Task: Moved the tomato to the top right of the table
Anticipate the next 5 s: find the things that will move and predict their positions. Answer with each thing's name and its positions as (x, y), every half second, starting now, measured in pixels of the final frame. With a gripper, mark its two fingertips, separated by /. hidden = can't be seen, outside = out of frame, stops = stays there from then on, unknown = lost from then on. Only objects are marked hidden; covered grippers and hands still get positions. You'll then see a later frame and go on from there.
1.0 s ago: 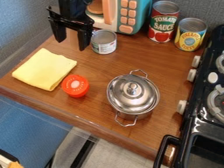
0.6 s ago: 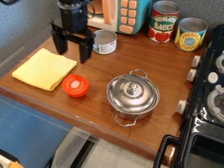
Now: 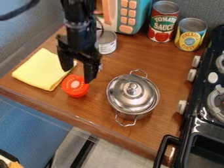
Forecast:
red toy tomato half: (75, 86) (73, 87) (62, 94) (59, 93) (57, 92) (55, 91) (55, 91) (55, 89) (55, 88) (63, 79) (107, 43)
black robot gripper: (67, 71)/(87, 83) (65, 83)/(84, 97) (66, 88)/(83, 102) (64, 82)/(78, 93) (62, 76)/(73, 84) (57, 74)/(73, 86) (53, 75)/(72, 88) (51, 79)/(69, 93) (48, 83)/(66, 97) (55, 80)/(72, 93) (96, 46)/(117, 56)

